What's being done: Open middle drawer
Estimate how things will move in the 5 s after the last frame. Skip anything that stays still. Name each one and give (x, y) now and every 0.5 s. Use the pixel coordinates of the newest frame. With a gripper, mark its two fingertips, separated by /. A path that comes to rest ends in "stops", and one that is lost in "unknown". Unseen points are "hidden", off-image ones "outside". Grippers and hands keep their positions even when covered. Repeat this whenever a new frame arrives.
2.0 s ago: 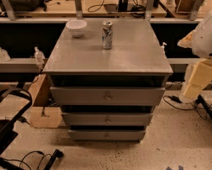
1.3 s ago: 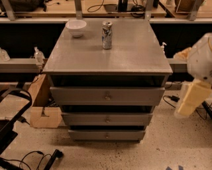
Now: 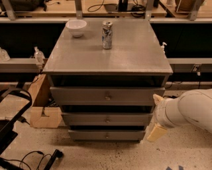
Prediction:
robot gripper with yellow fingers: (154, 95)/(150, 140) (154, 93)/(146, 136) (151, 96)/(142, 139) (146, 101)/(138, 138) (141, 102)/(136, 137) (138, 106)/(137, 140) (137, 108)/(138, 142) (134, 108)/(136, 141) (131, 108)/(134, 139) (130, 110)/(133, 137) (129, 112)/(131, 132)

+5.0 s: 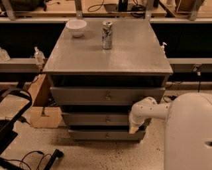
gray drawer with round knob: (107, 118) (107, 119) (107, 119) (107, 119) (107, 120) (107, 120) (107, 121) (107, 123) (107, 125) stops
robot gripper with yellow fingers: (129, 112)/(131, 132) (130, 116)/(131, 126) (130, 117)/(131, 126) (130, 117)/(130, 125) (130, 118)/(131, 125) (130, 118)/(131, 125) (130, 119)/(131, 125) (130, 122)/(131, 129) (131, 125)/(132, 131) stops

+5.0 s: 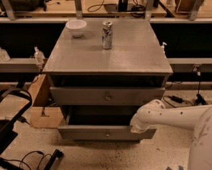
gray drawer with round knob: (107, 125) (107, 125) (107, 125) (107, 125) (107, 126) (107, 127) (107, 128) (107, 129) (107, 130) (107, 131) (108, 133)
robot gripper with yellow fingers: (131, 125)/(132, 131) (130, 121)/(134, 139) (130, 120)/(135, 143) (130, 120)/(136, 146) (131, 124)/(135, 147) (132, 129)/(133, 146) (132, 132)/(133, 143) (132, 134)/(133, 143) (132, 136)/(133, 144) (133, 138)/(134, 146) (134, 141)/(136, 150)

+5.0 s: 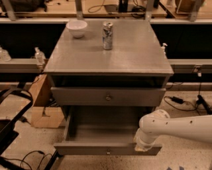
robot gripper with yellow fingers: (134, 141)/(136, 150) (134, 142)/(136, 151) (134, 145)/(137, 154) (135, 148)/(137, 157) (134, 148)/(137, 158) (134, 149)/(140, 165) (132, 138)/(146, 169) (132, 141)/(144, 169) (133, 143)/(142, 169) (134, 145)/(141, 166) (135, 148)/(140, 163)

